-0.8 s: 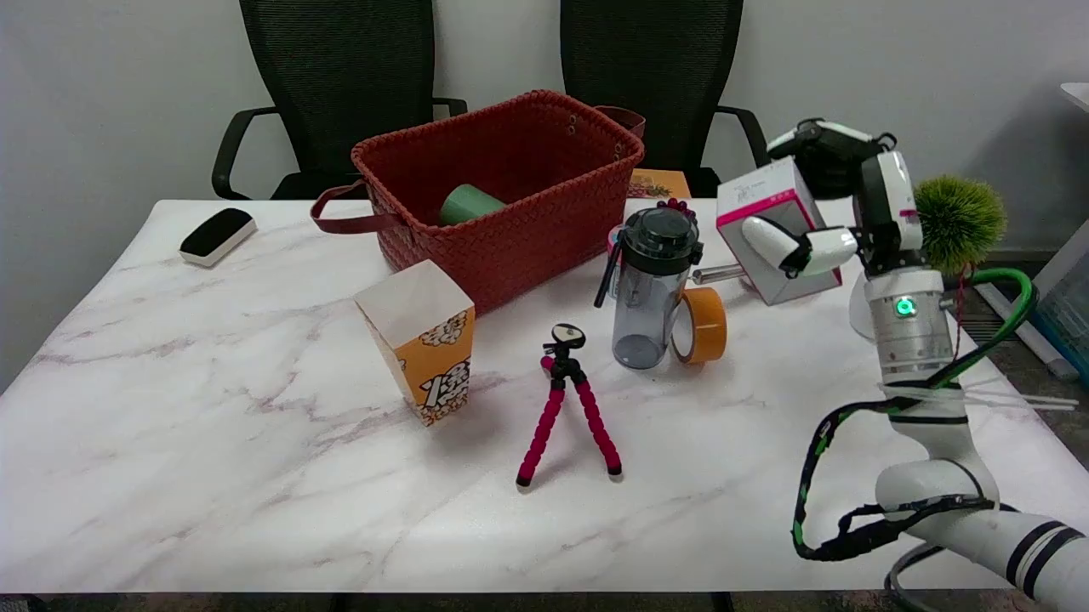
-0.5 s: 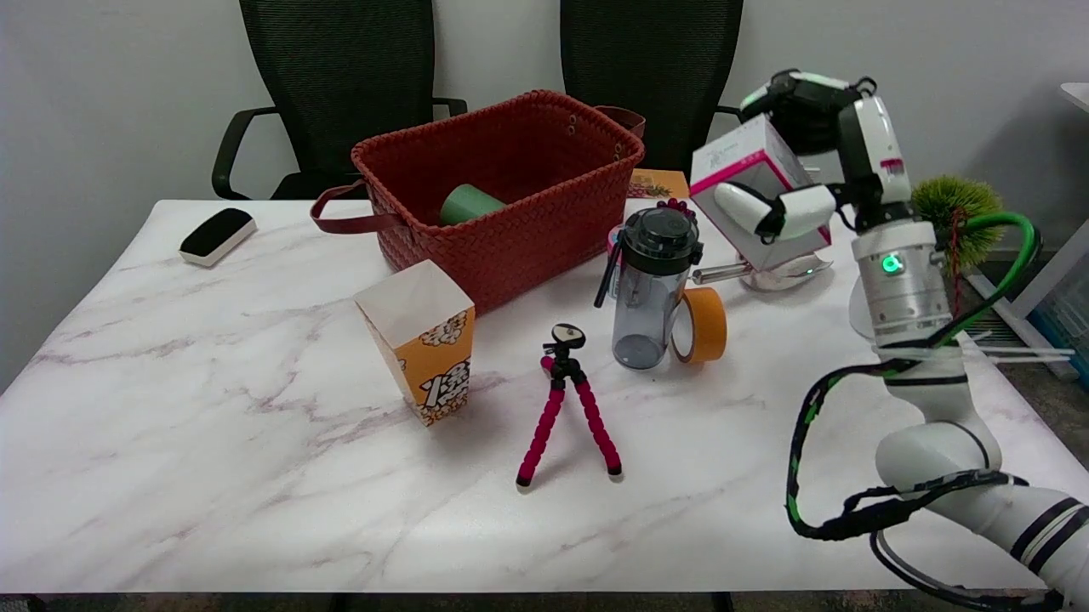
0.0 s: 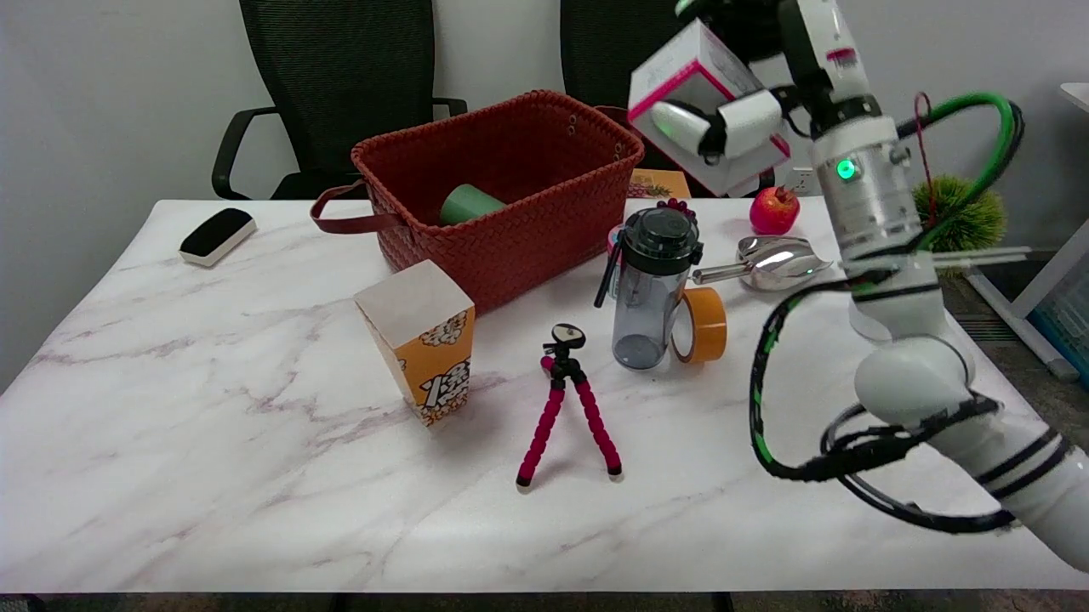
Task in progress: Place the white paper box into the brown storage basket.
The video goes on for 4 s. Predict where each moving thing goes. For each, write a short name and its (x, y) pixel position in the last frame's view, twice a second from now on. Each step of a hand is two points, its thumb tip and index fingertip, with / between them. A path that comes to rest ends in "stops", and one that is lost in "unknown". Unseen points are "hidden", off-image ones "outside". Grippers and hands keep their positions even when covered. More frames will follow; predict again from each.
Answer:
white paper box with pink trim: (708, 109) (605, 49) (512, 36) (464, 77) (461, 124) (470, 184) hidden hidden hidden
white five-fingered robot hand: (657, 114)/(681, 24) (550, 40)/(577, 7) (456, 22)/(478, 0) (410, 79)/(419, 29) (412, 136)/(412, 76) (434, 175)/(410, 20) (405, 150)/(404, 9) (380, 110)/(407, 0) (376, 36)/(434, 0)

